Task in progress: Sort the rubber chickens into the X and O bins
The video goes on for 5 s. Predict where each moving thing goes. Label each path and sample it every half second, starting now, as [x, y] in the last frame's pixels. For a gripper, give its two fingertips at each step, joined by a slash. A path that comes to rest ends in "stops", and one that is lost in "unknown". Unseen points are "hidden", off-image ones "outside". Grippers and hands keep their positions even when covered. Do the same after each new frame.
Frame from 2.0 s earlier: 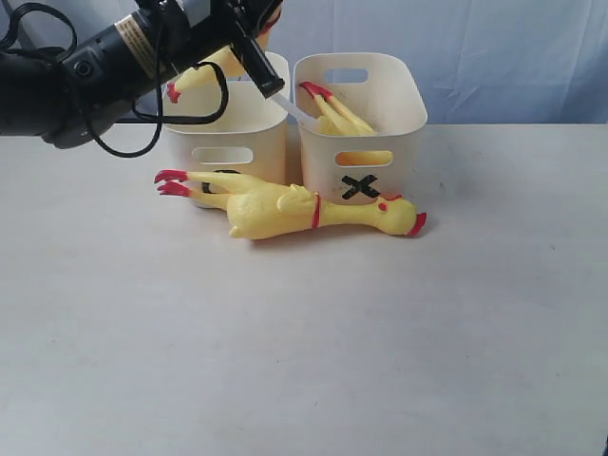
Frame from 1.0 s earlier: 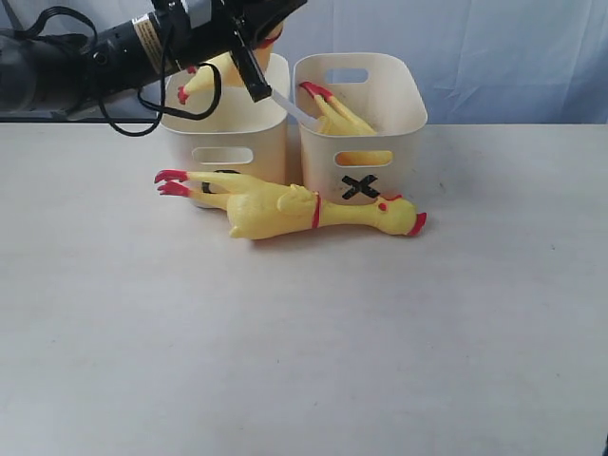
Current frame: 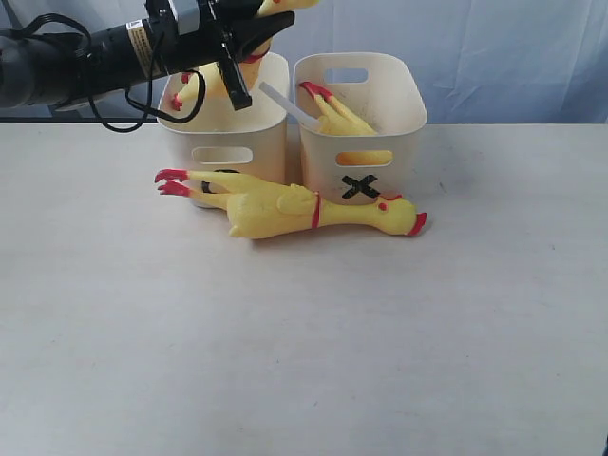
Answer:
yellow rubber chicken: [241, 58] [253, 77] [251, 81] [245, 85] [243, 91] [263, 101] stops
robot's left gripper: [290, 3]/[295, 17] outside/[297, 24] outside/[293, 22] outside/[280, 23] outside/[278, 26] outside/[272, 34] outside/[263, 11] [221, 18]/[221, 18] [213, 11]/[213, 12] [271, 95]/[271, 95] [348, 162]/[348, 162]

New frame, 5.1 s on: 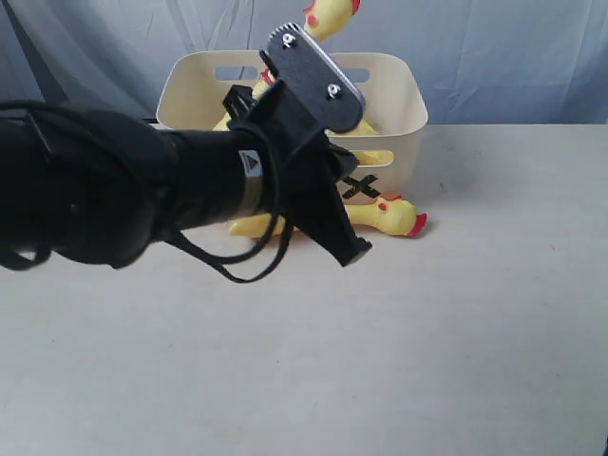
yellow rubber chicken: [288, 207] [288, 207] [288, 207] [288, 207] [288, 207] [288, 207] [289, 207] [290, 206] [290, 207] [290, 219] [284, 246]
robot's left gripper: [351, 164]/[351, 164] [347, 238]/[348, 239] [363, 211]/[373, 252] [351, 203]/[358, 242] [354, 206]/[360, 243] [351, 195]/[358, 231] [348, 205]/[355, 240] [348, 207]/[353, 239] [348, 213]/[350, 228] [353, 214]/[355, 227] [346, 234]/[349, 248]

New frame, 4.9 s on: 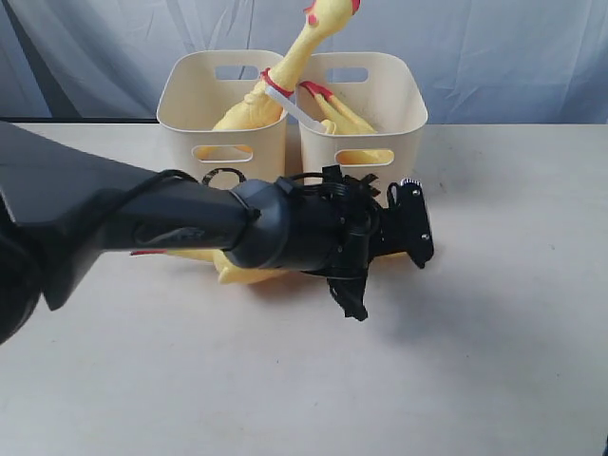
yellow rubber chicken: [285, 246] [282, 230] [230, 157] [100, 33] hidden [36, 5] [63, 4] [104, 5] [150, 12] [195, 18] [219, 31]
robot's left gripper: [346, 234]/[348, 248] [366, 212]/[372, 227] [341, 118]/[350, 133] outside outside outside outside outside outside outside outside

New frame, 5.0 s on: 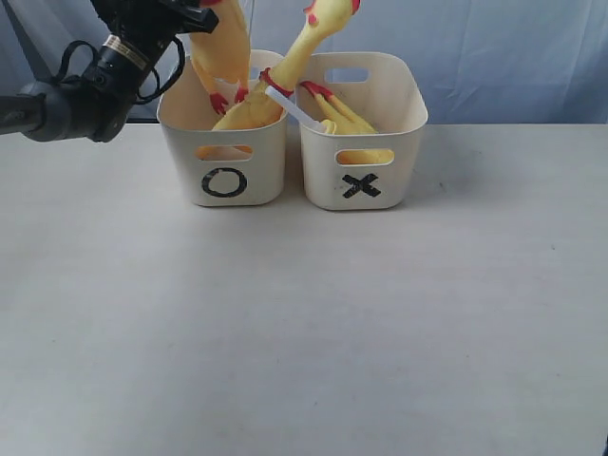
yellow rubber chicken: [219, 31] [219, 48] [211, 61] [203, 72] [196, 82] [191, 88] [187, 89] [185, 92] [182, 97] stops
robot's left gripper: outside outside outside outside [208, 12]/[227, 36] [183, 23]/[197, 54] [174, 10]/[189, 38] [173, 23]/[195, 59] [163, 34]/[190, 65] [125, 32]/[147, 62] [85, 30]/[110, 51]

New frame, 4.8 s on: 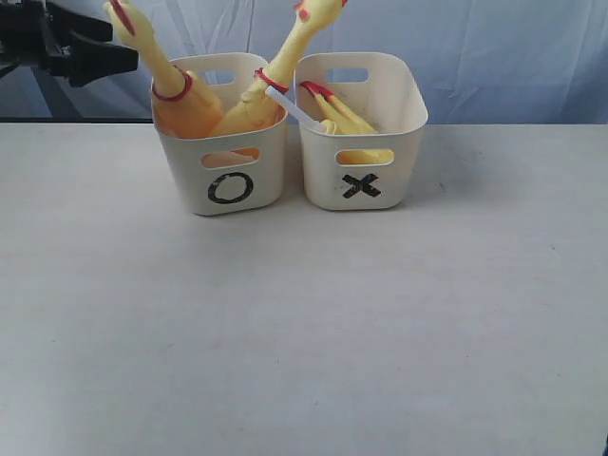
robot's left gripper: [113, 32]/[136, 59] [54, 27]/[63, 30] outside outside outside outside outside outside stops
robot's right gripper: [602, 429]/[602, 429] [602, 429]/[602, 429] [602, 429]/[602, 429] [602, 429]/[602, 429] [602, 429]/[602, 429] [602, 429]/[602, 429] [602, 429]/[602, 429] [602, 429]/[602, 429] [602, 429]/[602, 429] outside outside

